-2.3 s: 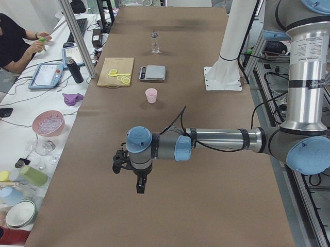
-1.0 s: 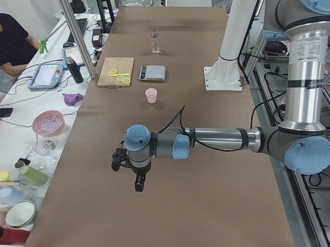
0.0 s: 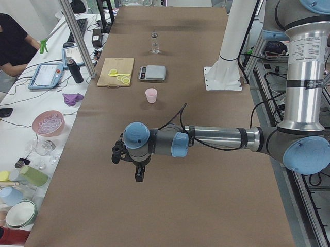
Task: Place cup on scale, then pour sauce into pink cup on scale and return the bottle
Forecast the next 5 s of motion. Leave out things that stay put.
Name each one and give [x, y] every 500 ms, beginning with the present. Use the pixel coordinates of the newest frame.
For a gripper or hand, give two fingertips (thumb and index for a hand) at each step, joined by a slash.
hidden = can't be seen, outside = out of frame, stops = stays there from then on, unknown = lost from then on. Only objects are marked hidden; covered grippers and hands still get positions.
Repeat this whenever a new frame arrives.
robot's left gripper: [142, 177]/[145, 158] [141, 175]/[144, 156] [140, 175]/[144, 156] [139, 174]/[143, 155] [134, 166]/[136, 148] [132, 141]/[133, 125] [134, 133]/[134, 117] [137, 131]/[136, 117] [140, 123]/[139, 110] [144, 106]/[145, 93] [150, 103]/[151, 92]

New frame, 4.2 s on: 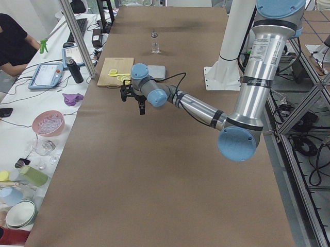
pink cup: hidden hidden [151, 95] [151, 95] [151, 95] [151, 95] [151, 96] [151, 92] [150, 88] [151, 80] [152, 71]
robot's left gripper: [142, 115]/[141, 102] [147, 104]/[147, 92] [151, 102]/[152, 91] [150, 102]/[150, 91] [149, 102]/[150, 93] [150, 101]/[150, 93] [152, 101]/[152, 95] [152, 98]/[152, 97] [150, 89]/[150, 89] [153, 74]/[152, 74] [154, 65]/[154, 65]

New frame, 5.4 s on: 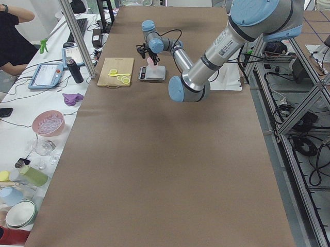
hand on the right: outside outside outside outside [24, 33]/[26, 37] [23, 33]/[25, 37] [22, 35]/[23, 38] [19, 40]/[21, 42] outside outside outside
robot's left gripper: [156, 65]/[155, 65] [157, 68]/[157, 68] [158, 67]/[154, 62] [155, 70]/[151, 61] [151, 76]/[147, 67] [149, 82]/[146, 71] [146, 93]/[144, 82] [139, 101]/[136, 90] [139, 104]/[136, 93] stops
robot's right gripper: [163, 4]/[163, 1] [163, 4]/[163, 1] [162, 4]/[162, 1] [161, 2]/outside [159, 1]/outside [162, 12]/[160, 7] [169, 19]/[165, 13] [169, 30]/[166, 24] [169, 36]/[167, 31] [167, 42]/[164, 36] [164, 42]/[161, 36]

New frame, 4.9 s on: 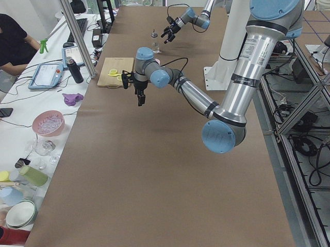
clear glass sauce bottle: [155, 43] [155, 43] [155, 43] [155, 43] [155, 43] [155, 43] [150, 40] [146, 37] [145, 36] [150, 40] [152, 42]
robot's right gripper: [164, 42]/[161, 36] [161, 43]/[158, 37] [157, 43]/[155, 37] [156, 45]/[153, 39] [155, 46]/[152, 40] [153, 45]/[151, 41] [149, 41]/[146, 37] [144, 41]/[141, 36] [145, 41]/[142, 34] [150, 45]/[147, 38] [151, 44]/[148, 38]

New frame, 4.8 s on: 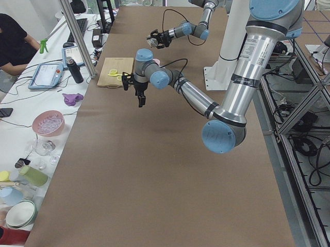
clear glass sauce bottle: [152, 42] [152, 42] [152, 43] [151, 44] [151, 44] [150, 43] [149, 38] [148, 36] [148, 37] [149, 40] [149, 42]
robot's left gripper: [140, 107]/[137, 97] [140, 109]/[137, 98] [140, 111]/[137, 100] [140, 111]/[136, 101] [140, 111]/[136, 101] [139, 111]/[136, 100] [133, 126]/[134, 114] stops
robot's right gripper: [151, 45]/[148, 38] [151, 44]/[148, 38] [151, 45]/[147, 40] [150, 47]/[147, 41] [150, 51]/[147, 44] [149, 50]/[146, 42] [148, 42]/[145, 35] [146, 37]/[146, 32] [146, 39]/[146, 35] [146, 43]/[146, 39] [146, 45]/[146, 40]

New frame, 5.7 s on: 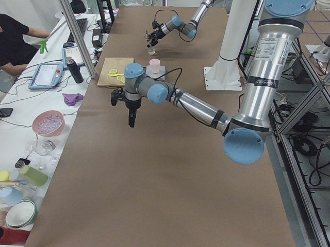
robot's left gripper: [132, 127]/[134, 114] [132, 127]/[134, 114] [132, 127]/[134, 114] [132, 127]/[134, 115] [132, 127]/[134, 115] [125, 139]/[127, 126] [133, 178]/[135, 160] [135, 177]/[137, 158] [138, 180]/[140, 161] stops
robot's right gripper: [148, 46]/[148, 40] [152, 44]/[151, 39] [162, 35]/[160, 30] [163, 20]/[160, 16] [158, 8]/[154, 4] [160, 5]/[158, 0] [162, 2]/outside stops

